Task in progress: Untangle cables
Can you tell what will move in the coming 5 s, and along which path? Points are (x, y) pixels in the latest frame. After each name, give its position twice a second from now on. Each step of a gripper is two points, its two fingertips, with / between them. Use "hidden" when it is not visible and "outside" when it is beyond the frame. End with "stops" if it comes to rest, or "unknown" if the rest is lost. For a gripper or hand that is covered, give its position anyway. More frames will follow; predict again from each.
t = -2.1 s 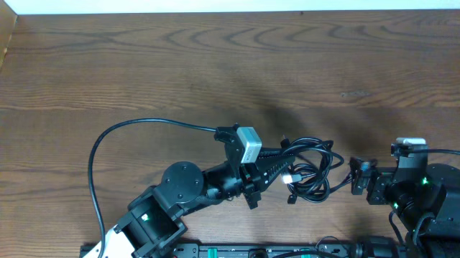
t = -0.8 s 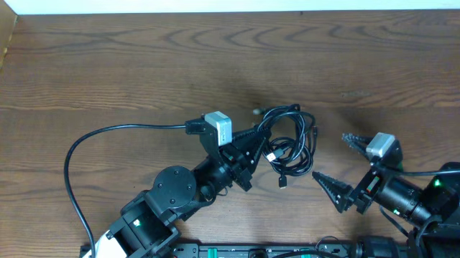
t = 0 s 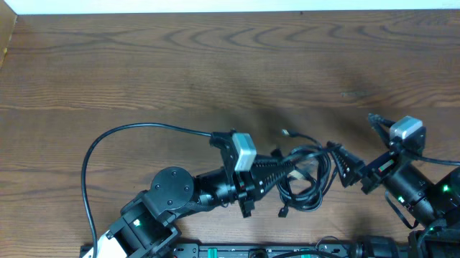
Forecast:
tangled black cable bundle: (306, 174) (302, 166) (297, 159) (298, 161) (302, 167) (306, 169) (307, 159) (314, 169) (314, 172) (313, 174) (312, 175)
robot's left gripper: (294, 168)/(295, 169) (296, 177)/(297, 179) (283, 150)/(284, 152) (285, 154)/(286, 155) (292, 162)/(293, 163) (302, 173)/(303, 175) (305, 176)/(305, 178) (303, 183)/(304, 185) (290, 146)/(291, 147) (298, 165)/(299, 167) (307, 176)/(307, 177)
robot's right gripper: (330, 143)/(367, 119) (345, 134)/(387, 122) (325, 152)/(359, 129) (322, 153)/(354, 124) (323, 152)/(356, 122) (322, 144)/(355, 116) (331, 127)/(370, 106) (363, 121)/(409, 118) (320, 149)/(352, 127) (318, 141)/(349, 110) (316, 144)/(344, 108)

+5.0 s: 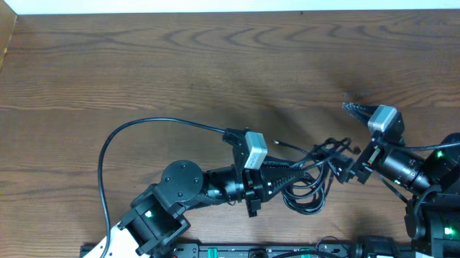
tangled black cable bundle: (312, 176) (307, 168) (302, 161) (297, 157) (292, 160) (287, 168) (293, 171) (297, 171) (301, 169) (304, 160) (300, 164)
robot's left gripper: (306, 174)/(306, 176) (309, 187)/(310, 188) (303, 161)/(304, 163) (287, 139)/(288, 141) (290, 160)/(291, 161) (291, 163)/(291, 165) (296, 168)/(296, 170) (304, 179)/(304, 181) (310, 156)/(313, 203) (270, 127)/(292, 152) (267, 133)/(285, 158)
robot's right gripper: (315, 145)/(342, 109) (367, 117)/(416, 114) (336, 147)/(375, 137) (313, 175)/(340, 152) (308, 176)/(328, 136) (310, 164)/(332, 121) (307, 182)/(322, 136) (314, 162)/(314, 162) (315, 160)/(315, 160) (319, 147)/(319, 147) (315, 156)/(315, 156)

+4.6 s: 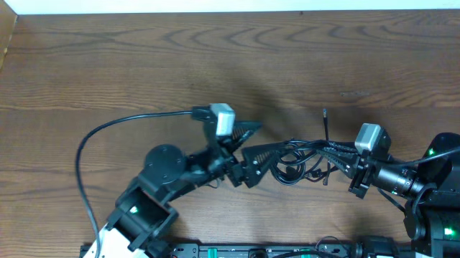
tangled black cable bundle: (305, 158) (299, 166) (297, 170) (299, 172) (288, 162) (285, 147) (296, 141) (302, 140) (302, 141) (294, 149) (299, 155)
robot's left gripper: (264, 125)/(285, 149) (271, 137)/(288, 162) (291, 153)/(299, 172) (302, 168)/(302, 169) (295, 160)/(296, 161) (290, 136)/(291, 137) (301, 137)/(302, 138) (306, 137)/(307, 138) (312, 137)/(313, 139) (317, 138)/(318, 140) (321, 134)/(322, 136)
robot's right gripper: (319, 147)/(319, 147) (315, 158)/(315, 158) (314, 162)/(314, 162) (314, 159)/(314, 159) (309, 170)/(328, 129) (312, 155)/(329, 136) (317, 146)/(327, 140) (318, 143)/(327, 140) (322, 141)/(332, 141) (321, 144)/(333, 147) (321, 145)/(334, 147)

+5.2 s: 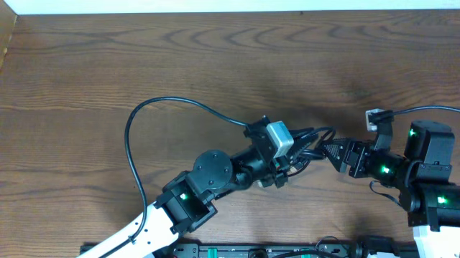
tangled black cable bundle: (300, 153) (297, 148) (304, 153) (305, 173) (294, 177) (285, 168) (284, 168) (283, 169) (280, 170) (284, 157) (290, 139)
robot's left gripper: (317, 134)/(318, 136) (308, 128)/(309, 130) (324, 159)/(325, 161) (314, 168)/(315, 170) (306, 147)/(307, 149) (300, 133)/(301, 135) (299, 131)/(300, 133) (298, 129)/(299, 130) (297, 128)/(298, 130) (261, 119)/(262, 120) (233, 118)/(269, 133)
robot's right gripper: (321, 144)/(337, 144) (319, 141)/(339, 130) (334, 127)/(362, 121) (366, 128)/(400, 138) (331, 147)/(361, 148) (316, 160)/(337, 160) (303, 160)/(317, 162) (275, 162)/(289, 161) (274, 165)/(274, 165) (297, 136)/(297, 136) (316, 112)/(316, 112)

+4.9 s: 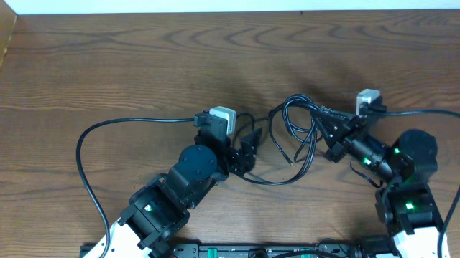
tangled black cable bundle: (289, 140) (292, 137) (291, 138) (290, 140) (289, 145) (287, 148) (281, 154) (281, 155) (282, 154) (274, 149) (267, 143)
robot's left gripper: (238, 120)/(264, 131) (234, 118)/(271, 136) (257, 127)/(287, 155) (277, 133)/(301, 147) (290, 132)/(302, 137) (293, 131)/(294, 131) (283, 138)/(284, 139) (284, 140)/(285, 141) (285, 140)/(286, 140) (257, 132)/(259, 133) (258, 131)/(260, 131)
robot's right gripper: (314, 112)/(314, 112) (313, 115)/(313, 115) (307, 123)/(307, 123) (310, 118)/(310, 118) (307, 123)/(307, 123) (303, 130)/(305, 125) (299, 146)/(312, 120) (292, 155)/(302, 132) (299, 139)/(299, 139) (315, 121)/(315, 121) (302, 140)/(321, 121)

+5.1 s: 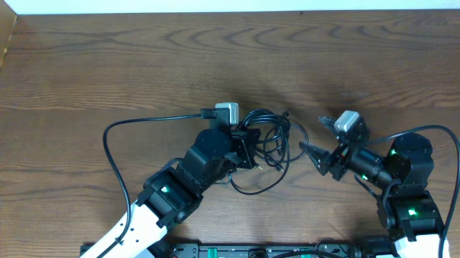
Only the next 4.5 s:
tangled black cable bundle: (267, 143) (282, 156) (284, 158) (280, 153) (276, 149) (276, 149) (279, 152) (282, 154) (291, 157) (295, 161)
robot's left gripper: (262, 132)/(263, 132) (283, 145)/(284, 145) (282, 147)/(283, 148) (264, 142)/(265, 142) (264, 141)/(265, 141) (274, 143)/(275, 143) (280, 149)/(281, 150) (284, 148)/(285, 149) (293, 161)/(294, 161) (297, 165)/(297, 166)
robot's right gripper: (300, 145)/(317, 123) (295, 150)/(305, 129) (299, 137)/(299, 137) (322, 120)/(322, 120) (307, 137)/(321, 124) (301, 143)/(313, 127) (305, 136)/(319, 121) (299, 140)/(312, 125) (300, 129)/(313, 114) (314, 122)/(344, 117)

